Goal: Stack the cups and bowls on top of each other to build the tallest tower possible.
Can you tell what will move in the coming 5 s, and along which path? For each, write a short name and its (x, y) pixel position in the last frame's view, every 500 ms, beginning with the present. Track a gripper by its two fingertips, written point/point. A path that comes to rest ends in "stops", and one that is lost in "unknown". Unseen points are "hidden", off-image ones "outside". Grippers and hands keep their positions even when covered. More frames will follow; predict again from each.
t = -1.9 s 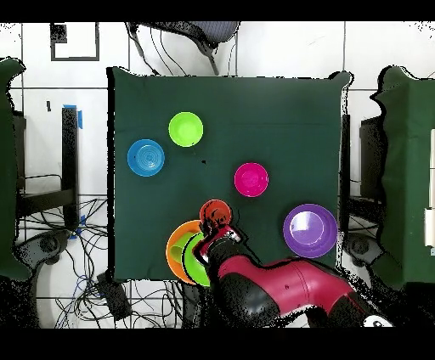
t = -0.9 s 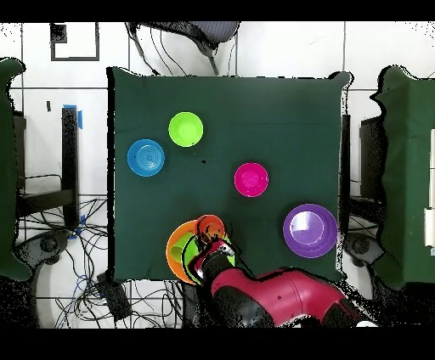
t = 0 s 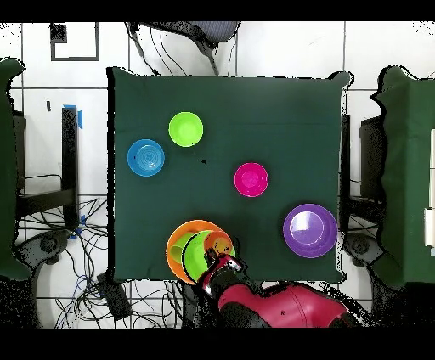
orange translucent cup: (218, 245) (215, 245) (204, 245) (202, 247) (205, 255) (204, 259) (200, 263) stops
gripper: (209, 254)/(209, 254) (205, 254)/(205, 254) (195, 254)/(195, 254) (193, 255)/(193, 255) (195, 264)/(195, 264) (195, 269)/(195, 269) (191, 272)/(191, 272) (191, 273)/(191, 273) (192, 273)/(192, 273) (193, 272)/(193, 272) (190, 269)/(190, 269)

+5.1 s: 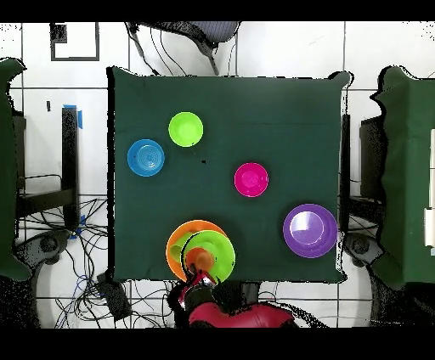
orange translucent cup: (199, 261) (196, 260) (197, 259) (204, 257) (210, 255) stops
gripper: (189, 269)/(189, 269) (187, 268)/(187, 268) (188, 266)/(188, 266) (185, 272)/(194, 262) (185, 273)/(195, 263) (187, 270)/(197, 260) (192, 263)/(201, 253) (205, 244)/(216, 235) (223, 233)/(236, 224) (244, 226)/(257, 218) (249, 197)/(263, 188)

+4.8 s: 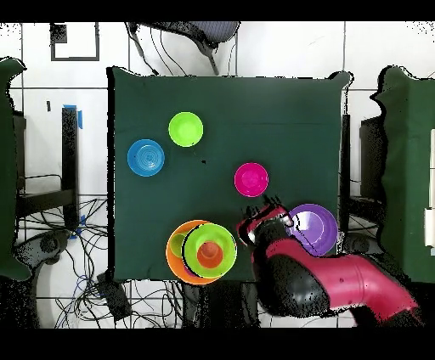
gripper: (247, 211)/(260, 202) (254, 174)/(267, 165) (263, 148)/(278, 139) (273, 131)/(287, 123) (278, 121)/(293, 114) (275, 113)/(290, 105) (251, 99)/(265, 90) (221, 90)/(236, 82) (202, 86)/(217, 79) (183, 90)/(198, 84) (162, 96)/(177, 91)

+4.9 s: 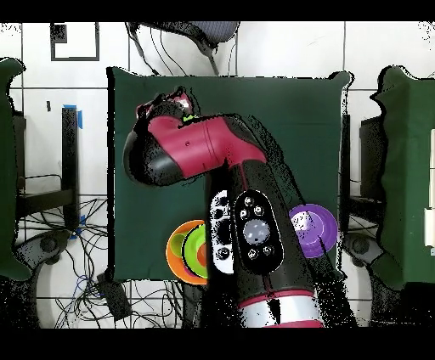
gripper: (163, 97)/(178, 91) (181, 89)/(196, 85) (216, 85)/(230, 82) (233, 81)/(248, 78) (248, 84)/(263, 83) (263, 126)/(277, 128) (244, 132)/(257, 133) (234, 129)/(248, 130) (237, 138)/(251, 139) (233, 157)/(246, 158) (233, 162)/(246, 163)

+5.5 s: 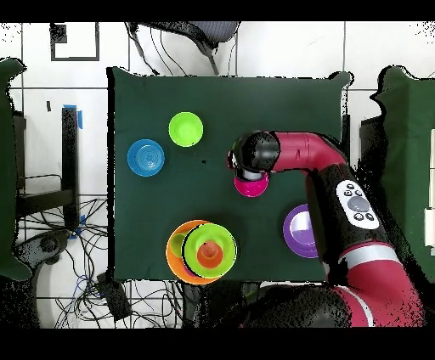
small pink bowl: (251, 179) (251, 179) (250, 179) (249, 179) (248, 178) (254, 177) (255, 170) (253, 167) (249, 167) (242, 166) (245, 166)
gripper: (237, 165)/(249, 165) (237, 173)/(250, 173) (235, 177)/(247, 177) (234, 175)/(246, 175) (234, 174)/(247, 175) (234, 167)/(247, 167) (227, 159)/(239, 160) (223, 160)/(235, 160) (222, 160)/(234, 160) (222, 167)/(222, 167) (225, 170)/(225, 170)

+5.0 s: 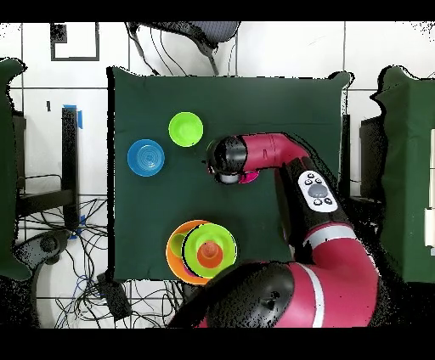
small pink bowl: (245, 166) (251, 168) (263, 167) (274, 167) (279, 166) (280, 164) (260, 171) (248, 190) (241, 213) (236, 225) (231, 230)
gripper: (225, 170)/(225, 170) (230, 171)/(230, 171) (246, 172)/(246, 172) (258, 170)/(258, 170) (263, 168)/(263, 168) (260, 168)/(260, 168) (240, 176)/(240, 176) (227, 198)/(227, 198) (222, 223)/(222, 223) (215, 234)/(215, 234) (207, 233)/(207, 233)

